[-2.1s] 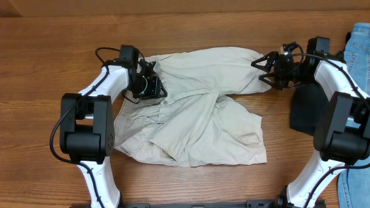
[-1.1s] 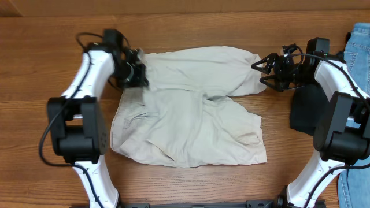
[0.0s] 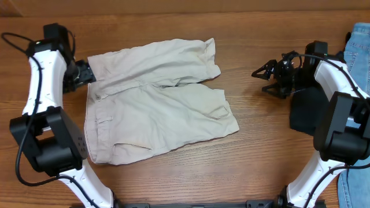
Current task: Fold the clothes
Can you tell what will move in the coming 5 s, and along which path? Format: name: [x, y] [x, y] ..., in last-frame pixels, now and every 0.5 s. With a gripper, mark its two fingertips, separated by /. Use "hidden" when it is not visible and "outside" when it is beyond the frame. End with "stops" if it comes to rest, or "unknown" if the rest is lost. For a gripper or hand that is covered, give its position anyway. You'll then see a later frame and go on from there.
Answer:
beige shorts: [155, 99] [155, 99] [155, 99] [155, 99] [155, 99] [155, 99] [154, 101] [154, 101] [154, 101] [157, 98] [175, 88]
robot's left gripper: [72, 90]/[91, 82] [96, 117]/[107, 112] [106, 131]/[114, 127] [90, 138]/[106, 129] [108, 144]/[109, 144] [85, 136]/[87, 135] [76, 129]/[90, 122] [72, 96]/[92, 86] [52, 102]/[65, 87] [55, 105]/[67, 89] [62, 111]/[75, 94]
robot's right gripper: [252, 75]/[262, 89] [252, 95]/[268, 108] [253, 97]/[269, 110] [253, 96]/[269, 109] [253, 96]/[270, 109] [253, 96]/[270, 108] [242, 99]/[258, 109] [180, 122]/[197, 113] [125, 163]/[137, 143] [152, 150]/[160, 144] [208, 116]/[212, 115]

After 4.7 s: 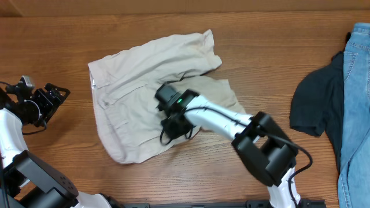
beige shorts: [160, 96] [185, 82] [185, 82] [185, 82] [185, 82] [187, 82] [190, 83] [193, 84] stops
robot's left gripper: [57, 107]/[69, 91] [67, 108]/[82, 92] [70, 103]/[87, 90] [68, 101]/[86, 88] [68, 102]/[86, 88] [68, 102]/[86, 88] [99, 90]/[117, 88] [109, 103]/[121, 104] [111, 104]/[122, 106] [113, 109]/[122, 110] [110, 105]/[122, 107]
robot's right gripper: [173, 135]/[174, 134] [218, 111]/[231, 113] [199, 131]/[216, 130] [196, 148]/[212, 148] [201, 150]/[210, 150] [203, 152]/[203, 152] [219, 148]/[219, 148] [227, 145]/[227, 145] stops

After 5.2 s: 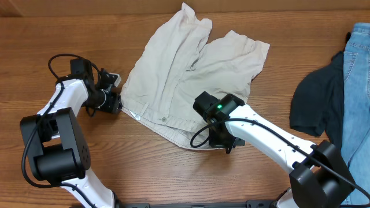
beige shorts: [194, 84] [194, 84] [192, 82] [189, 80] [162, 80] [151, 81] [168, 79] [179, 68] [181, 50] [178, 77] [178, 73]
robot's left gripper: [111, 105]/[121, 107] [111, 106]/[122, 109] [116, 104]/[116, 104] [105, 99]/[105, 99] [50, 45]/[50, 45] [30, 56]/[31, 56] [76, 55]/[76, 55] [72, 33]/[72, 33] [74, 2]/[74, 2] [45, 87]/[45, 88] [64, 47]/[64, 47]
robot's right gripper: [228, 145]/[228, 145] [228, 144]/[228, 144] [227, 144]/[228, 144] [229, 139]/[230, 139] [269, 47]/[270, 48] [294, 32]/[294, 32] [278, 25]/[278, 25] [294, 20]/[294, 20] [312, 20]/[312, 20] [323, 45]/[323, 45] [302, 29]/[302, 29]

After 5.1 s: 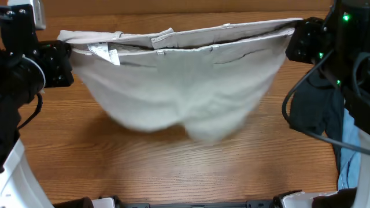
beige shorts: [177, 73] [175, 78] [173, 54] [171, 30] [170, 24] [165, 47] [162, 79] [164, 91] [166, 86] stops
robot's left gripper: [65, 48]/[65, 48] [45, 73]/[46, 73] [27, 105]/[27, 105] outside outside [51, 6]/[51, 6] [32, 67]/[33, 67] [56, 20]/[83, 19] [34, 32]/[75, 30] [40, 57]/[83, 51] [70, 109]/[100, 104]
robot's right gripper: [302, 29]/[303, 29] [330, 46]/[330, 46] [335, 69]/[335, 69] outside outside outside [307, 49]/[307, 49] [235, 7]/[253, 11] [244, 31]/[272, 35] [258, 52]/[288, 56] [234, 105]/[263, 106]

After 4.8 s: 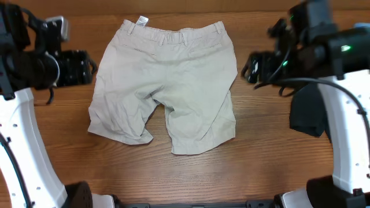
beige shorts: [166, 86] [166, 86] [166, 86] [171, 87] [171, 87] [171, 87] [171, 87] [171, 87] [171, 87] [172, 90] [175, 91]
robot's left gripper: [72, 74]/[97, 70] [85, 121]/[111, 115] [90, 125]/[115, 118] [89, 123]/[114, 116] [83, 127]/[112, 113] [65, 138]/[92, 116] [69, 137]/[96, 116] [70, 136]/[96, 115] [69, 135]/[97, 115] [69, 135]/[97, 115] [74, 136]/[100, 116]
robot's right gripper: [242, 79]/[268, 84] [228, 123]/[245, 127] [233, 132]/[234, 133] [258, 139]/[263, 142] [219, 116]/[231, 118] [155, 139]/[167, 134] [142, 139]/[157, 131] [142, 143]/[148, 140] [142, 146]/[157, 138] [157, 150]/[157, 150] [152, 158]/[168, 149]

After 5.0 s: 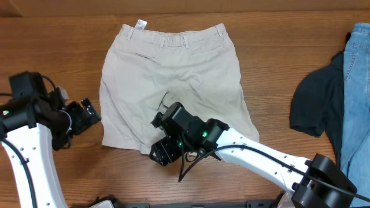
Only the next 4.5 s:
beige shorts: [175, 91] [175, 91] [175, 92] [172, 95] [170, 98] [168, 101] [168, 101] [161, 110] [166, 111] [173, 113]
robot's left gripper: [74, 136]/[100, 116] [91, 147]/[111, 129] [100, 139]/[109, 134] [87, 147]/[88, 147] [75, 155]/[75, 155] [85, 151]/[96, 141] [95, 155]/[95, 155] [78, 160]/[78, 160] [78, 158]/[78, 158] [76, 156]/[83, 147]
robot's right gripper: [152, 158]/[168, 149] [174, 137]/[189, 131] [176, 134]/[192, 129] [176, 135]/[192, 130] [172, 125]/[177, 124] [170, 119]/[180, 119] [161, 147]/[176, 143] [210, 119]/[216, 120] [251, 116]/[251, 116] [244, 93]/[256, 98]

